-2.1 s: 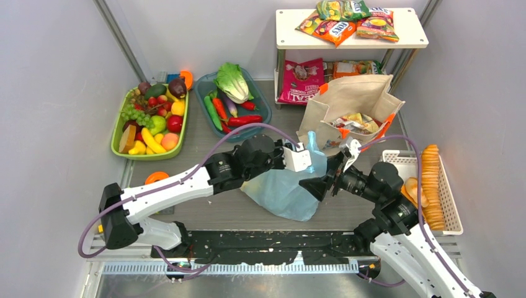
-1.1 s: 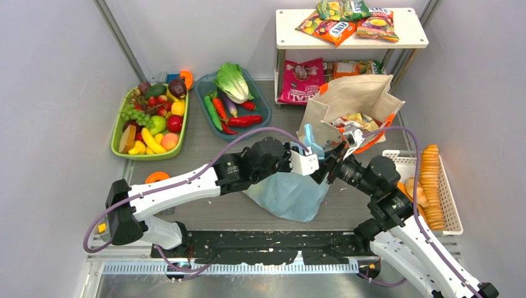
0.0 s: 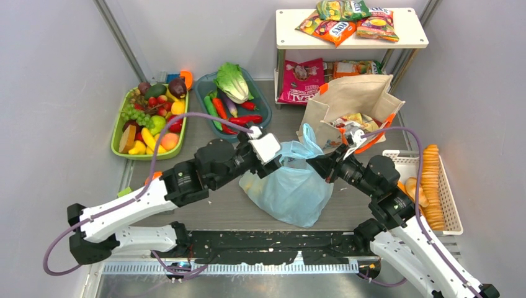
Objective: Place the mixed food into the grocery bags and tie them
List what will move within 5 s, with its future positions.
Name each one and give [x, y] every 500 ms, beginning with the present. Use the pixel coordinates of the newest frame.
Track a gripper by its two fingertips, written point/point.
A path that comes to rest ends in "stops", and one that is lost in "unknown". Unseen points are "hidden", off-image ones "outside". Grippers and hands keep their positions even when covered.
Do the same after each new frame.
robot's left gripper: [267, 131]/[281, 153] [291, 124]/[305, 136] [304, 126]/[314, 133] [305, 127]/[305, 127] [292, 135]/[293, 135] [286, 136]/[289, 138] [286, 116]/[301, 128] [291, 130]/[300, 136] [291, 138]/[292, 138] [291, 163]/[291, 163] [307, 169]/[308, 170]

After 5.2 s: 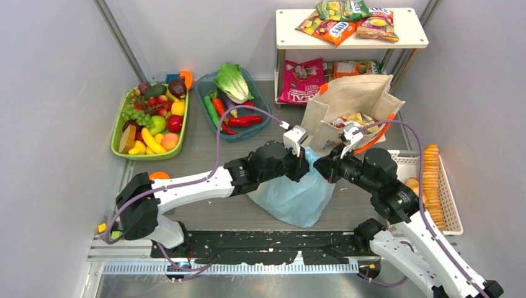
light blue plastic bag: [293, 190] [295, 187] [280, 184] [267, 189] stops
robot's left gripper: [311, 165]/[312, 165] [306, 145]/[306, 145] [282, 141]/[282, 141] [284, 159]/[285, 160] [285, 161]/[285, 161] [286, 162]/[286, 162] [291, 164]/[291, 164] [291, 166]/[292, 166] [293, 166]/[294, 166] [294, 166]/[294, 166] [291, 162]/[293, 164]
robot's right gripper: [311, 162]/[312, 162] [299, 160]/[299, 160] [267, 154]/[267, 154] [265, 167]/[276, 160] [289, 165]/[301, 159] [295, 169]/[301, 167] [280, 171]/[290, 166] [281, 172]/[292, 165] [284, 172]/[294, 165] [288, 172]/[292, 169] [292, 171]/[292, 170]

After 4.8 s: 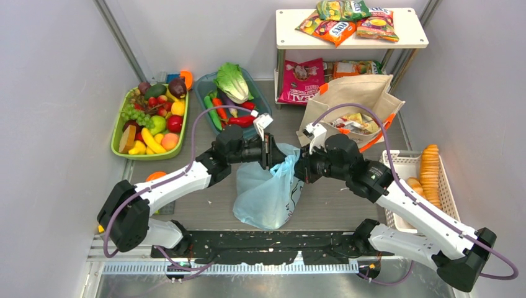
robot's left gripper: [293, 163]/[294, 164] [275, 158]/[282, 164] [256, 154]/[265, 162] [266, 161]/[274, 168] [275, 167]/[275, 167] [268, 159]/[268, 159] [255, 165]/[255, 166] [258, 164]/[258, 164] stops
robot's right gripper: [290, 171]/[291, 170] [293, 167]/[294, 167] [292, 166]/[292, 166] [291, 167]/[292, 166] [293, 167]/[293, 166] [312, 160]/[313, 160] [319, 169]/[319, 169] [320, 161]/[341, 161] [323, 166]/[331, 178] [308, 159]/[309, 173] [302, 158]/[302, 159]

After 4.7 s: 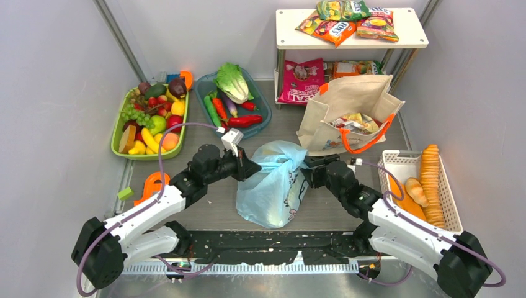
light blue plastic bag: [273, 184] [273, 184] [274, 180] [275, 177] [275, 176] [274, 177] [269, 180] [264, 184] [261, 187] stops
robot's left gripper: [260, 166]/[260, 166] [252, 163]/[253, 163] [245, 149]/[245, 149] [234, 164]/[235, 164] [234, 145]/[234, 145] [232, 161]/[232, 161] [247, 142]/[248, 143] [268, 145]/[268, 145] [270, 147]/[270, 147] [278, 152]/[278, 152] [281, 155]/[281, 155]
robot's right gripper: [302, 157]/[302, 168] [307, 154]/[308, 155] [303, 149]/[304, 149] [317, 164]/[318, 164] [315, 151]/[316, 151] [319, 164]/[320, 164] [299, 141]/[300, 141] [274, 151]/[274, 151] [273, 160]/[273, 159] [276, 162]/[277, 161] [275, 164]/[279, 159]

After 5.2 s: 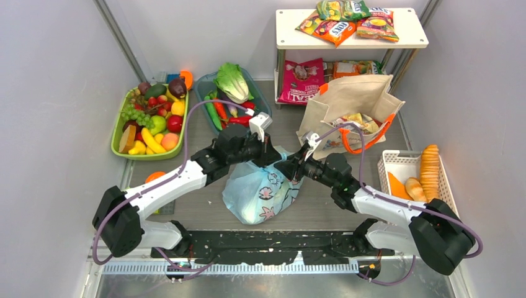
light blue plastic bag: [261, 189] [261, 189] [268, 182] [291, 163] [313, 144] [335, 123] [355, 100] [363, 92] [365, 94] [350, 120] [311, 126]
beige tote bag with orange handles: [350, 115] [350, 115] [350, 115] [350, 115] [350, 115] [350, 116] [348, 118] [344, 119] [340, 121] [317, 128] [306, 134]
robot's left gripper: [281, 156]/[282, 157] [283, 158]/[283, 158] [285, 157]/[285, 157] [272, 142]/[286, 152] [240, 122]/[262, 135] [261, 115]/[282, 126] [299, 109]/[319, 114] [320, 109]/[338, 112] [314, 116]/[315, 116] [287, 125]/[287, 125] [273, 137]/[274, 138]
robot's right gripper: [274, 165]/[278, 160] [272, 165]/[275, 162] [273, 164]/[274, 162] [278, 161]/[278, 160] [295, 134]/[296, 134] [375, 77]/[376, 77] [422, 47]/[424, 47] [406, 40]/[407, 40] [394, 47]/[395, 47] [359, 72]/[360, 71] [287, 88]/[287, 87]

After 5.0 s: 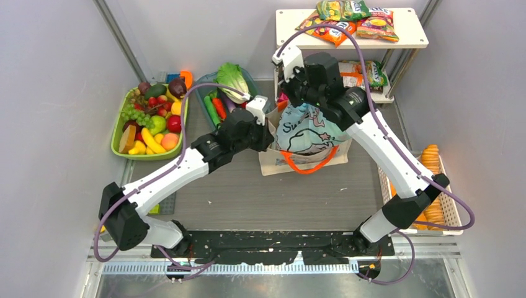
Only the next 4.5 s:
light blue plastic bag: [311, 126] [305, 128] [305, 127] [302, 128] [294, 134] [293, 135] [292, 134] [292, 133] stops
beige tote bag with orange handles: [307, 134] [301, 135] [301, 135] [298, 135] [293, 134] stops
robot's left gripper: [272, 138]/[273, 138] [262, 136]/[263, 136] [263, 137]/[263, 138] [262, 138]/[263, 138] [259, 140]/[259, 140] [256, 138]/[257, 138] [254, 137]/[255, 137] [233, 129]/[250, 134] [171, 140]/[194, 135] [172, 149]/[195, 144]
robot's right gripper: [283, 89]/[284, 89] [278, 118]/[278, 117] [288, 117]/[307, 106] [332, 106]/[348, 104] [299, 140]/[304, 139] [300, 130]/[310, 128] [290, 132]/[300, 130] [302, 118]/[320, 115] [356, 122]/[379, 127] [344, 143]/[365, 144]

